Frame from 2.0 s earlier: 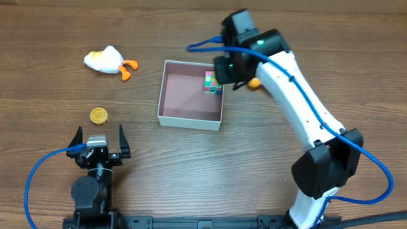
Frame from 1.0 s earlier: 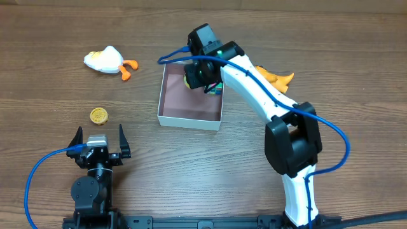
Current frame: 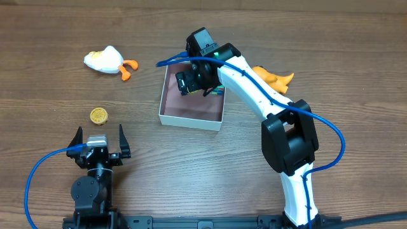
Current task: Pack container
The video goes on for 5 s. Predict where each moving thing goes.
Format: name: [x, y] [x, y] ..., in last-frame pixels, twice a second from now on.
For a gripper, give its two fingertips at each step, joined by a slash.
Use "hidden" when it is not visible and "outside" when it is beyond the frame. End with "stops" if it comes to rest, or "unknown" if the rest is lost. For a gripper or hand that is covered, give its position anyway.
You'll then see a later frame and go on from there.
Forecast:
orange toy animal: [270, 80] [270, 80] [270, 80] [270, 80] [270, 80] [270, 80] [270, 81] [275, 76] [269, 74] [242, 79] [214, 85]
robot's right gripper: [181, 89]/[205, 82] [168, 85]/[193, 75] [168, 79]/[197, 68] [246, 53]/[276, 57] [269, 65]/[296, 72] [268, 77]/[284, 81] [270, 80]/[278, 82] [273, 81]/[273, 81] [281, 61]/[281, 61] [242, 71]/[242, 71] [210, 85]/[210, 85]

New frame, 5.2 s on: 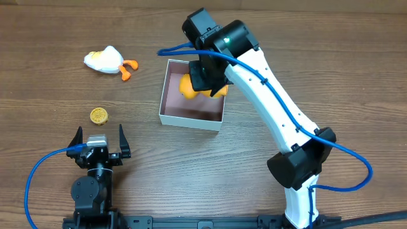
orange toy animal: [203, 87] [201, 94] [199, 100] [197, 106] [197, 109] [200, 110] stops
robot's left gripper: [83, 128]/[119, 126] [83, 128]/[119, 126] [83, 128]/[119, 126] [83, 128]/[119, 126] [83, 128]/[119, 126] [83, 128]/[119, 126] [83, 128]/[119, 126] [83, 128]/[119, 126] [79, 128]/[115, 122] [85, 122]/[122, 116] [112, 122]/[142, 116]
robot's right gripper: [206, 85]/[206, 85] [205, 95]/[205, 95] [199, 102]/[199, 102] [195, 103]/[195, 103] [201, 108]/[201, 108] [193, 109]/[209, 106] [222, 47]/[252, 48] [279, 29]/[311, 42] stops

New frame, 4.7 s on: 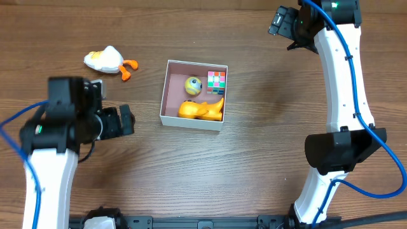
robot's left gripper: [99, 126]/[132, 119] [95, 122]/[128, 111] [76, 119]/[108, 106] [86, 126]/[114, 117] [85, 117]/[112, 110] [86, 114]/[111, 109] [87, 116]/[112, 110] [92, 115]/[111, 110] [93, 122]/[115, 115] [95, 119]/[113, 113] [99, 122]/[113, 117]

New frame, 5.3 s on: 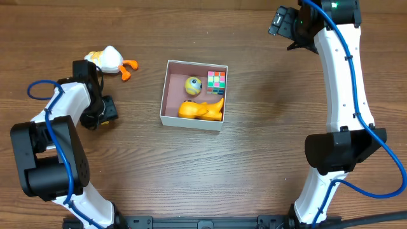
small round yellow disc toy: [102, 116] hidden hidden hidden hidden hidden hidden hidden [177, 83] stops
robot's left gripper: [98, 123]/[113, 118] [100, 75]/[115, 71] [160, 50]/[175, 54] [170, 66]/[183, 70] [172, 67]/[185, 72] [172, 65]/[185, 70] [178, 70]/[190, 76] [177, 78]/[189, 83] [172, 75]/[195, 85] [176, 62]/[196, 70] [167, 52]/[190, 61]

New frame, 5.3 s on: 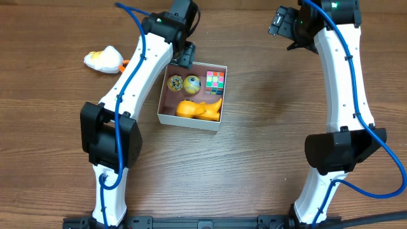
white plush duck with orange feet: [109, 62] [109, 62] [109, 62] [109, 63] [109, 64] [112, 66] [114, 68] [114, 68] [114, 68] [114, 69] [116, 77]
robot's left gripper: [159, 54]/[182, 59] [113, 57]/[140, 54] [84, 52]/[109, 46] [102, 62]/[116, 59] [110, 63]/[110, 63] [109, 50]/[109, 50] [104, 35]/[115, 33] [101, 44]/[120, 42] [105, 53]/[120, 51] [112, 62]/[122, 61] [116, 69]/[117, 69]

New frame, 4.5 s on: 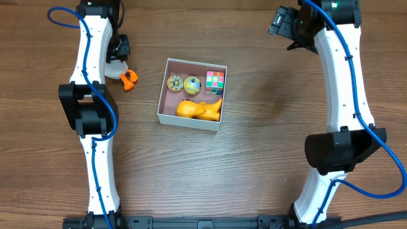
white plush duck with orange feet: [114, 69] [116, 77] [114, 70] [128, 53] [176, 64] [198, 71] [192, 88] stops
robot's left gripper: [112, 62]/[122, 61] [116, 69]/[117, 69] [114, 62]/[114, 62] [129, 45]/[129, 45] [176, 54]/[176, 54] [201, 64]/[201, 64] [195, 81]/[195, 81] [196, 81]/[196, 81] [185, 99]/[204, 87] [185, 98]/[210, 83] [188, 81]/[216, 67]

